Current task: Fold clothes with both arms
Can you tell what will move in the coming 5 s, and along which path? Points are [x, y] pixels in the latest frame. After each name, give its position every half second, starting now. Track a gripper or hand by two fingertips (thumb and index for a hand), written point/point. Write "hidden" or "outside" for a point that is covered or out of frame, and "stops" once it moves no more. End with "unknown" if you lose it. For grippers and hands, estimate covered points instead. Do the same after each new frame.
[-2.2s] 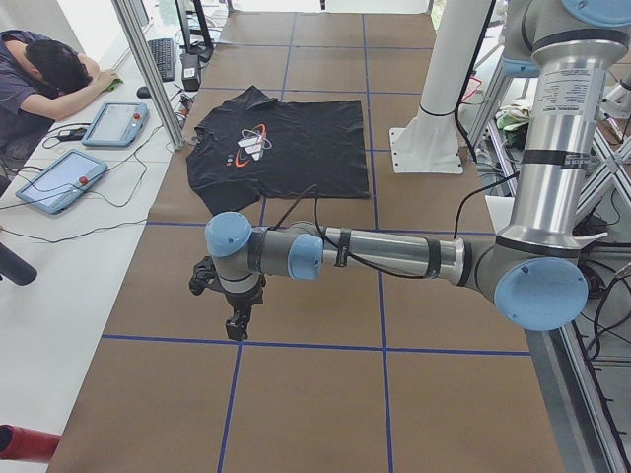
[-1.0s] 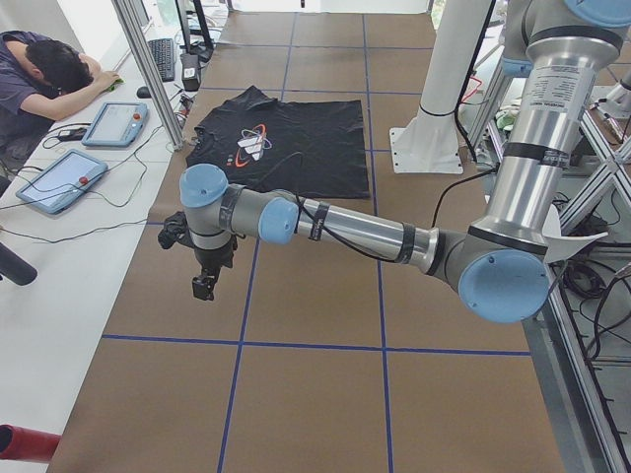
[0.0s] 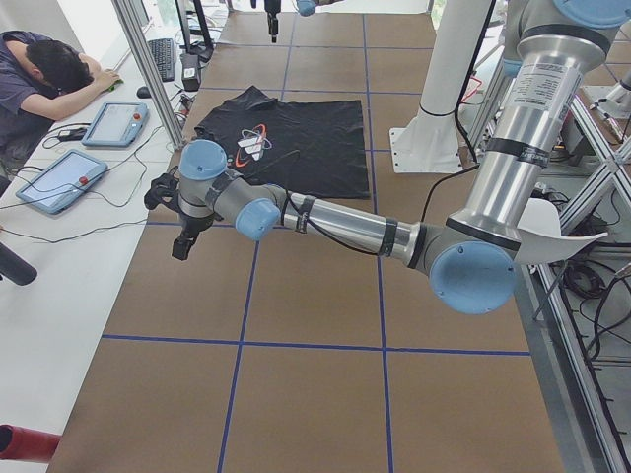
robot's right gripper: [276, 42]/[273, 35] [265, 70]/[263, 62] [256, 87]/[256, 79] [256, 89]/[255, 82] [256, 91]/[256, 85] [254, 89]/[254, 89] [247, 87]/[247, 87] [243, 103]/[243, 103] [238, 113]/[238, 113] [236, 115]/[236, 115] [232, 112]/[233, 105]

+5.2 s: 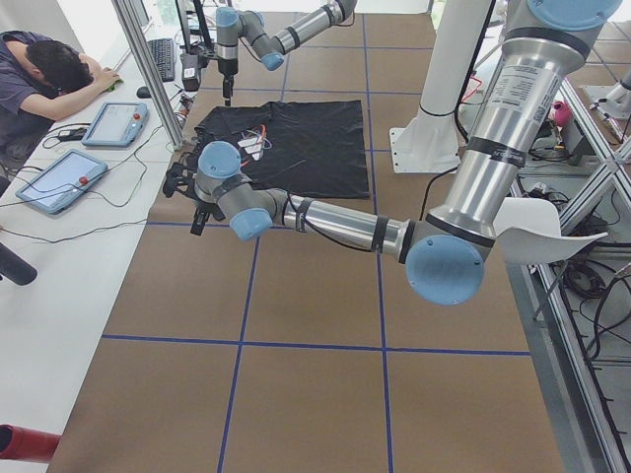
person's hand: [114, 75]/[121, 80] [79, 68]/[82, 68] [44, 62]/[43, 57] [9, 55]/[4, 46] [8, 55]/[3, 45] [8, 55]/[3, 45] [8, 55]/[3, 45] [9, 54]/[4, 44] [7, 51]/[3, 39] [5, 46]/[2, 32] [3, 42]/[0, 25]
robot's left gripper: [200, 225]/[210, 198] [212, 206]/[217, 181] [211, 211]/[216, 188] [214, 219]/[219, 198] [214, 220]/[218, 201] [216, 219]/[220, 203] [217, 219]/[220, 205] [218, 211]/[218, 210] [222, 187]/[222, 186] [229, 158]/[229, 157] [229, 145]/[229, 145]
robot's right gripper: [230, 104]/[232, 95] [237, 92]/[241, 85] [239, 92]/[244, 86] [241, 95]/[245, 88] stops

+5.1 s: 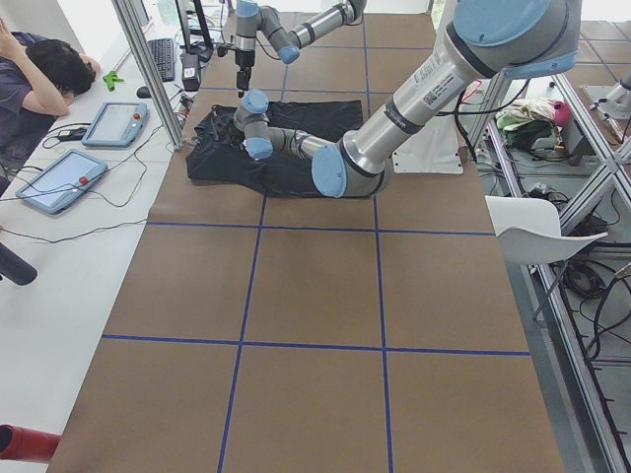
person's hand: [3, 41]/[0, 24] [3, 41]/[0, 24] [3, 41]/[0, 25] [3, 41]/[0, 25] [3, 40]/[0, 23] [3, 39]/[1, 21] [5, 46]/[1, 32] [9, 53]/[3, 45] [13, 48]/[7, 39] stops
robot's left gripper: [231, 145]/[231, 144] [235, 144]/[234, 141] [247, 144]/[241, 125] [270, 154]/[266, 131] [295, 169]/[293, 144] [300, 174]/[298, 148] stops
robot's right gripper: [243, 98]/[247, 91] [244, 98]/[248, 91] [249, 94]/[254, 88] [282, 80]/[287, 74] [322, 82]/[325, 76] [349, 96]/[350, 86] [359, 101]/[359, 91] [361, 104]/[361, 95] [360, 106]/[360, 97] stops

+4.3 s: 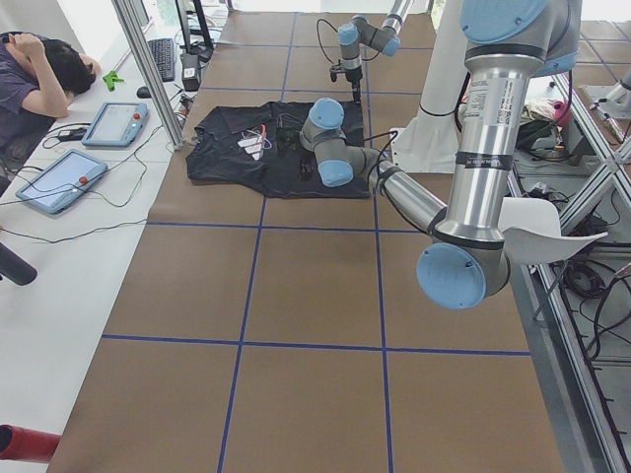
person's hand: [16, 45]/[9, 36] [12, 45]/[7, 36] [12, 49]/[6, 40] [12, 52]/[5, 45] stops
robot's left gripper: [300, 176]/[298, 150] [300, 177]/[298, 151] [300, 177]/[297, 152] [301, 178]/[299, 153] [323, 184]/[320, 160] [352, 190]/[347, 167] [357, 198]/[352, 176] [366, 199]/[360, 177] [373, 197]/[368, 177] stops
robot's right gripper: [360, 106]/[360, 98] [360, 106]/[360, 99] [360, 104]/[360, 103] [361, 102]/[361, 102] [362, 99]/[362, 99] [362, 96]/[362, 96] stops

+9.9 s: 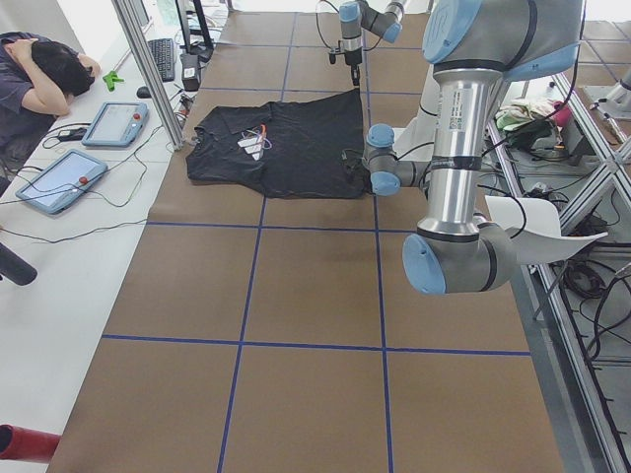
black printed T-shirt: [283, 147] [289, 145] [296, 143] [309, 141] [317, 141] [308, 141] [298, 142] [293, 141] [287, 140] stops
robot's left gripper: [366, 190]/[366, 189] [364, 189]/[364, 188] [370, 179]/[370, 179] [392, 172]/[392, 172] [414, 158]/[414, 158] [384, 141]/[384, 141] [351, 133]/[351, 133] [317, 141]/[317, 140] [294, 147]/[293, 146] [278, 153]/[278, 152] [268, 162]/[268, 162]
robot's right gripper: [359, 92]/[359, 92] [359, 92]/[359, 92] [370, 84]/[370, 84] [384, 76]/[384, 76] [388, 69]/[388, 69] [366, 61]/[366, 61] [341, 58]/[341, 58] [308, 58]/[308, 58] [286, 62]/[286, 62] [281, 65]/[281, 64] [280, 68]/[280, 68]

